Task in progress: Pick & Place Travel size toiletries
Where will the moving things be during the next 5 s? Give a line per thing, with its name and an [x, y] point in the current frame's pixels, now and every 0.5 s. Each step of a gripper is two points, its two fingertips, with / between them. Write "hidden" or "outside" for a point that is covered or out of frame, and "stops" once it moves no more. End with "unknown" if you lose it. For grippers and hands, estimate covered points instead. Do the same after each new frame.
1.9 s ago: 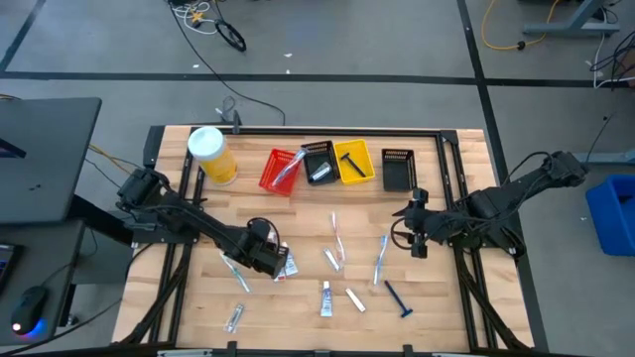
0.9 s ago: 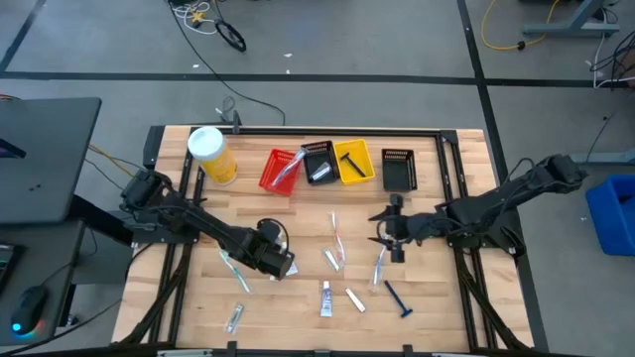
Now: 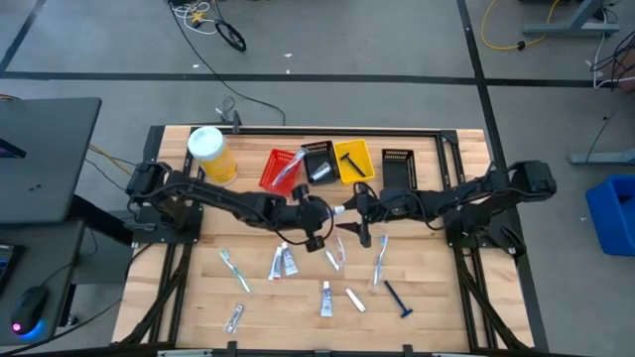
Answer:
small white toothpaste tube: [332, 211] [335, 208] [336, 208] [337, 207] [340, 206] [347, 204] [393, 167] [399, 170] [401, 176] [402, 176] hidden
robot's left gripper: [327, 215]/[328, 218] [330, 208]/[330, 211] [329, 207]/[330, 210] [329, 207]/[329, 210] [329, 206]/[330, 210] [327, 200]/[330, 209] [327, 200]/[330, 209] [327, 199]/[330, 209] [327, 199]/[330, 208] [326, 199]/[329, 208] [307, 207]/[313, 214]
robot's right gripper: [335, 227]/[335, 211] [332, 216]/[333, 202] [332, 213]/[333, 204] [332, 212]/[333, 206] [332, 211]/[333, 204] [343, 207]/[345, 200] [391, 165]/[396, 161] [396, 167]/[401, 164] [397, 170]/[406, 166] [382, 173]/[392, 165] [368, 190]/[372, 180]

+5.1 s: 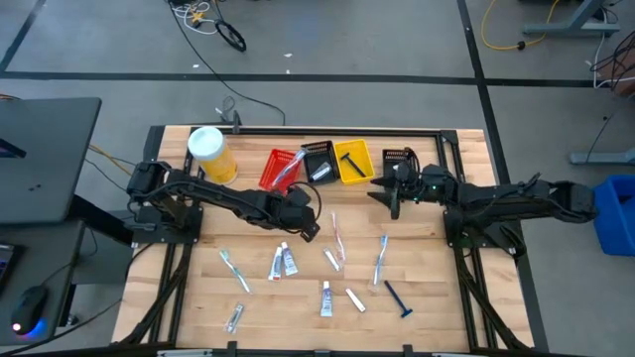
wrapped green toothbrush: [235, 272] hidden hidden hidden [235, 272] [235, 272] hidden hidden [264, 230] [282, 195] [291, 166]
robot's left gripper: [301, 209]/[308, 215] [276, 238]/[284, 240] [246, 269]/[256, 267] [215, 266]/[226, 266] [226, 265]/[235, 264] [230, 271]/[239, 270] [232, 272]/[241, 271] [237, 269]/[239, 269] [254, 249]/[255, 249] [282, 201]/[283, 201] [288, 162]/[289, 162]
robot's right gripper: [367, 194]/[370, 183] [367, 200]/[369, 186] [368, 180]/[372, 165] [368, 181]/[371, 168] [367, 184]/[371, 169] [367, 184]/[371, 171] stops

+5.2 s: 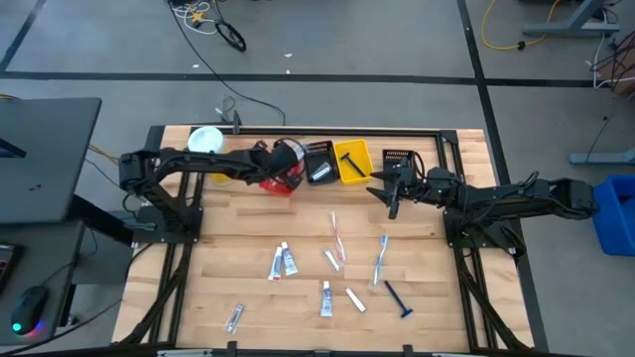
robot's left gripper: [287, 162]/[288, 163] [283, 166]/[284, 167] [281, 164]/[284, 167] [298, 173]/[301, 177] [310, 212]/[312, 218] [302, 242]/[306, 250] [259, 284]/[266, 288] [233, 315]/[242, 319] [233, 311]/[241, 315] [233, 313]/[240, 318] [234, 317]/[239, 320]
robot's right gripper: [366, 188]/[370, 175] [366, 188]/[370, 176] [366, 194]/[369, 180] [366, 202]/[367, 189] [366, 207]/[366, 192] [366, 205]/[366, 191] [365, 194]/[368, 179] stops

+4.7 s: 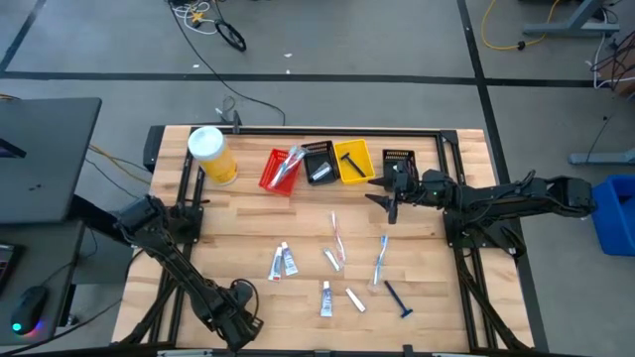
robot's left gripper: [233, 318]/[241, 323] [241, 314]/[245, 316] [277, 278]/[280, 280] [305, 222]/[307, 225] [322, 176]/[324, 179] [323, 156]/[325, 159] [323, 158]/[325, 161] [320, 164]/[322, 167] [322, 161]/[327, 167] [323, 179]/[329, 186] [307, 212]/[313, 220]
robot's right gripper: [365, 195]/[368, 182] [365, 196]/[368, 182] [365, 198]/[367, 185] [368, 207]/[370, 194] [368, 215]/[369, 203] [368, 215]/[370, 201] [369, 216]/[371, 203] [369, 217]/[371, 203] [369, 219]/[371, 204] [371, 226]/[372, 213] [372, 240]/[371, 226]

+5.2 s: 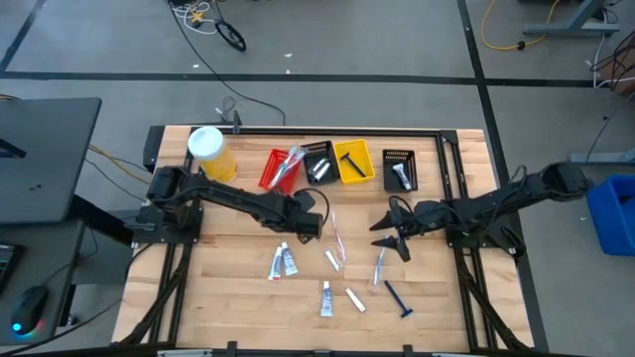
dark blue razor: [398, 299] [398, 299] [398, 299] [398, 299] [398, 299] [397, 299] [396, 299] [390, 287] [381, 267] [371, 247] [361, 191]
robot's right gripper: [371, 244]/[369, 230] [372, 250]/[371, 235] [394, 285]/[394, 271] [397, 303]/[400, 291] [394, 301]/[398, 291] [396, 305]/[400, 295] [396, 308]/[400, 298] [396, 300]/[398, 294] [391, 292]/[392, 290] [372, 248]/[373, 246] [354, 185]/[355, 183]

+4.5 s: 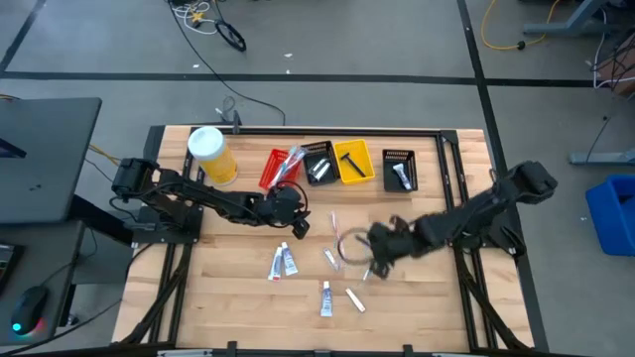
dark blue razor: [371, 247] [361, 191] [354, 156] [352, 162] [351, 164] stops
robot's left gripper: [304, 206]/[310, 213] [304, 205]/[310, 211] [307, 202]/[312, 208] [306, 201]/[312, 208] [306, 206]/[312, 213] [287, 216]/[294, 222] [268, 245]/[276, 250] [270, 266]/[278, 271] [266, 273]/[274, 279] [265, 262]/[274, 265] [272, 254]/[281, 257]
robot's right gripper: [372, 248]/[373, 246] [354, 185]/[355, 183] [353, 158]/[355, 156] [354, 162]/[357, 160] [352, 164]/[358, 159] [344, 176]/[349, 169] [341, 199]/[346, 187] [337, 207]/[341, 195] stops

